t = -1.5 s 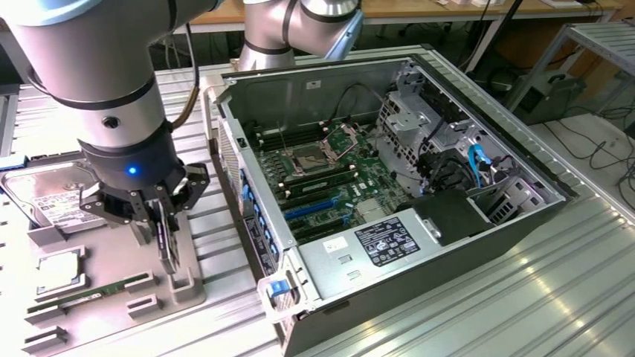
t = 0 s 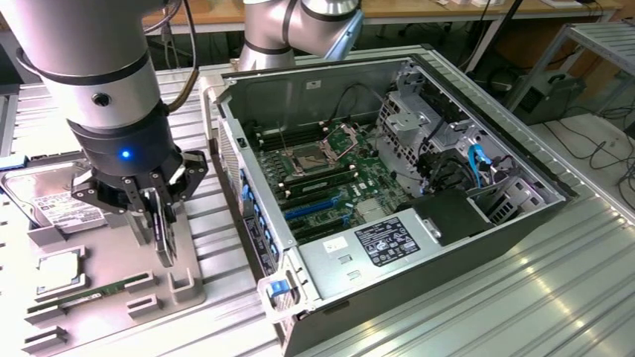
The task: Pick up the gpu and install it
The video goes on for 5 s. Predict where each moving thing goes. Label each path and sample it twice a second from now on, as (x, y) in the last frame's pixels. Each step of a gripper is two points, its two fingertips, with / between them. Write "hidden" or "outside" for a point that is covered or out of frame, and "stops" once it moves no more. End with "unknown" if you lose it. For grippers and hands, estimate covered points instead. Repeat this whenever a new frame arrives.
graphics card: (162, 230) (161, 227) (160, 224) (159, 221) (157, 218) (155, 214) (154, 209) (153, 205) (151, 200) (150, 195) (148, 190)
gripper: (170, 219)/(156, 222) (169, 216)/(155, 220) (169, 214)/(154, 217) (168, 211)/(153, 215) (167, 208)/(152, 212) (166, 205)/(150, 208) (164, 200)/(148, 203) (162, 195)/(146, 198) (161, 190)/(144, 194) (159, 186)/(142, 189) (157, 180)/(140, 183)

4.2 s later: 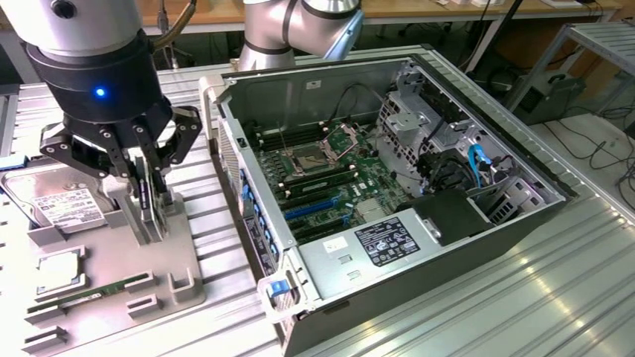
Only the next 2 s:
graphics card: (151, 198) (149, 193) (147, 187) (145, 178) (142, 169)
gripper: (160, 188)/(143, 192) (158, 183)/(141, 187) (156, 177)/(139, 181) (154, 170)/(136, 174) (151, 161)/(132, 165)

